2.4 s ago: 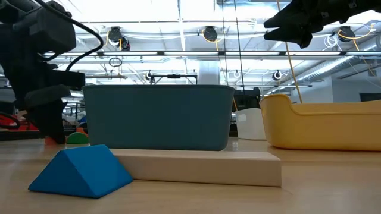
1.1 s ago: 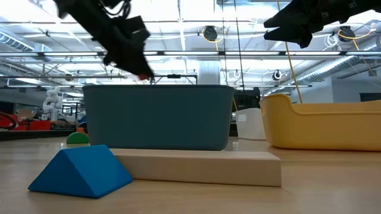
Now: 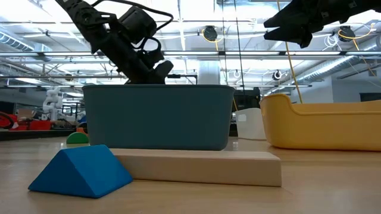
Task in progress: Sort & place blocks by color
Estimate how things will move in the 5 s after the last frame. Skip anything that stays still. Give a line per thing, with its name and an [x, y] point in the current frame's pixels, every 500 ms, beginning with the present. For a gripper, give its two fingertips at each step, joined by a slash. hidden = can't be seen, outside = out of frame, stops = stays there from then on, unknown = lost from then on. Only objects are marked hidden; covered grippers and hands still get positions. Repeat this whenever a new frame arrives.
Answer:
green half-round block: [77, 139] [77, 139] [77, 139] [77, 139] [77, 139] [74, 137] [73, 136] [73, 136] hidden [139, 54] [141, 65]
robot's left gripper: [163, 101]/[170, 100] [159, 105]/[167, 104] [164, 87]/[172, 84] [109, 90]/[114, 89] [76, 120]/[83, 122] [74, 136]/[80, 138] [74, 140]/[79, 141] [78, 137]/[80, 137] [111, 93]/[114, 92] [147, 53]/[148, 47] [146, 73]/[147, 65]

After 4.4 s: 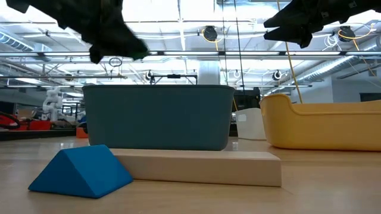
green half-round block: [139, 52] [141, 63] hidden hidden hidden hidden hidden hidden hidden hidden hidden
robot's left gripper: [144, 56]/[146, 51] [148, 68]/[150, 60] [143, 89]/[145, 83] [138, 71]/[140, 61] [101, 88]/[110, 87] [109, 108]/[109, 111] [112, 113]/[122, 111] [136, 100]/[142, 98] [145, 81]/[152, 74] [131, 90]/[141, 83] [107, 108]/[120, 101]

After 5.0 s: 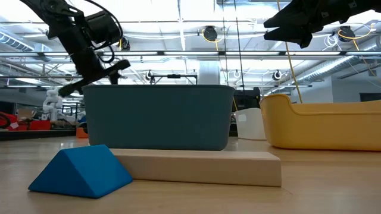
robot's left gripper: [107, 108]/[120, 101] [95, 119]/[108, 113] [95, 128]/[107, 122] [95, 134]/[113, 124] [93, 135]/[111, 124] [96, 138]/[113, 128] [96, 141]/[106, 136] [101, 140]/[108, 136] [116, 130]/[124, 126] [128, 111]/[136, 106] [141, 86]/[147, 82]

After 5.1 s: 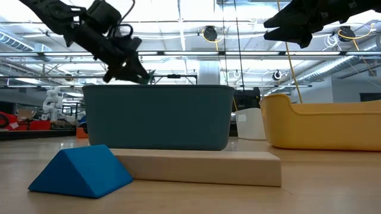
green triangular block: [146, 79] [149, 70] [146, 63] [139, 58] [132, 61] [127, 63] hidden hidden hidden hidden hidden
robot's left gripper: [144, 81]/[149, 77] [148, 73]/[151, 69] [144, 65]/[148, 62] [140, 66]/[137, 63] [128, 64]/[120, 54] [128, 86]/[122, 78] [129, 99]/[123, 91] [137, 96]/[129, 82] [138, 57]/[102, 24] [127, 45]/outside [135, 33]/outside

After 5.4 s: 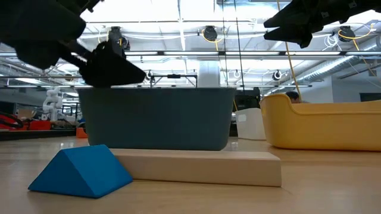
teal plastic bin: [157, 118] [167, 117] [173, 117] [173, 117] [173, 117] [178, 117] [179, 117] stops
long plain wooden block: [190, 167] [190, 167] [190, 167] [190, 167] [190, 167] [190, 167] [190, 167] [190, 167] [200, 160] [212, 150] [219, 159]
robot's left gripper: [141, 76]/[80, 31] [143, 43]/outside [117, 64]/outside [117, 139]/[57, 140] [137, 117]/[83, 119] [150, 119]/[117, 128] [141, 123]/[96, 133] [146, 120]/[111, 129] [146, 124]/[108, 130] [158, 149]/[117, 171] [151, 148]/[97, 174]

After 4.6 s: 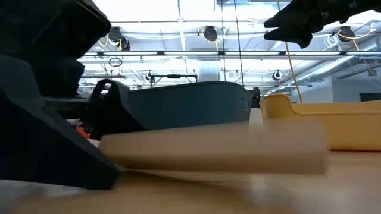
long plain wooden block: [214, 149] [220, 161] [225, 174] [228, 171] [231, 174] [228, 165] [233, 162] [233, 150] [257, 87] hidden [231, 29]
robot's left gripper: [155, 148]/[106, 176] [148, 153]/[91, 174] [147, 158]/[91, 175] [140, 161]/[122, 163] [151, 160]/[128, 153] [156, 157]/[149, 154] [159, 155]/[149, 157] [154, 169]/[140, 179] [182, 99]/[176, 85] outside [201, 39]/[204, 32]
robot's right gripper: [265, 26]/[266, 37] [265, 26]/[266, 37] [265, 26]/[266, 37] [265, 26]/[265, 37] [265, 26]/[265, 37] [265, 26]/[265, 37] [265, 26]/[266, 37] [265, 26]/[266, 37] [265, 26]/[266, 37] [265, 26]/[266, 37] [262, 16]/[263, 32]

